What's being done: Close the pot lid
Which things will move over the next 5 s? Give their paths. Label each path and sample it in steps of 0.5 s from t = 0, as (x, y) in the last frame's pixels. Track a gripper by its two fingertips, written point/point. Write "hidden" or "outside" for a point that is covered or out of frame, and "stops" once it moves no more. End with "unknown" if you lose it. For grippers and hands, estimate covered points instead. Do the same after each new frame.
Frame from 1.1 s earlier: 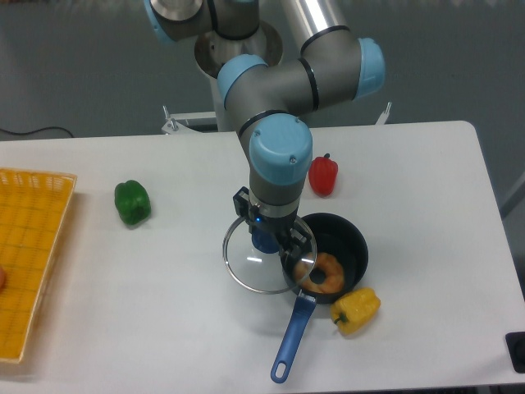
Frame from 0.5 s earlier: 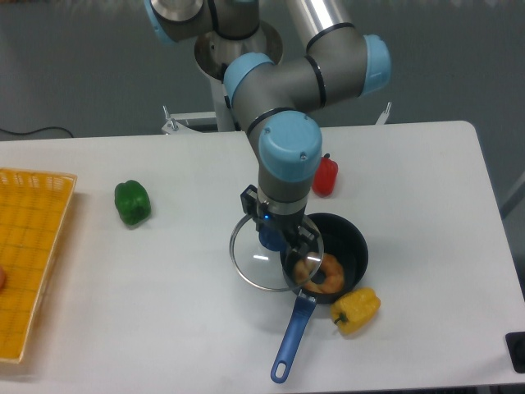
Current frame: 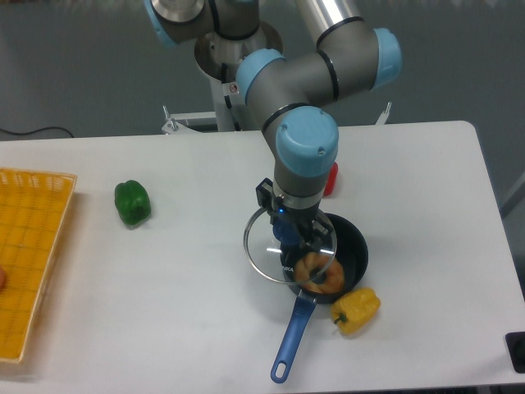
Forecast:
glass lid with blue knob: (290, 245) (308, 244) (318, 249) (322, 252) stops
gripper: (299, 240)/(279, 224) (319, 241)/(300, 225) (328, 247)/(308, 231) (330, 250)/(311, 235) (332, 250)/(312, 234) (334, 249)/(314, 233) (334, 249)/(315, 233) (333, 250)/(314, 234) (333, 251)/(314, 235) (334, 251)/(313, 234) (336, 254)/(311, 233)

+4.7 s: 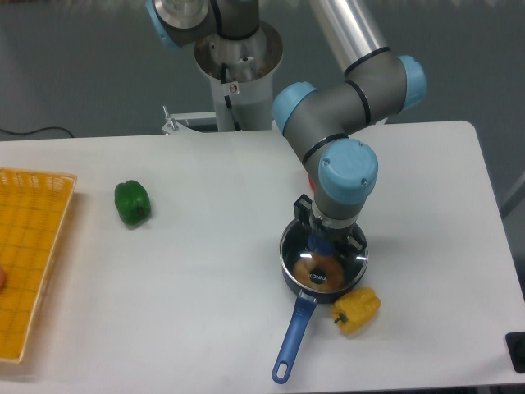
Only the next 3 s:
gripper: (335, 252)/(312, 234) (336, 254)/(311, 233) (338, 254)/(311, 231) (342, 257)/(307, 228) (354, 244)/(315, 215) (383, 182)/(359, 143) (403, 151)/(383, 112)

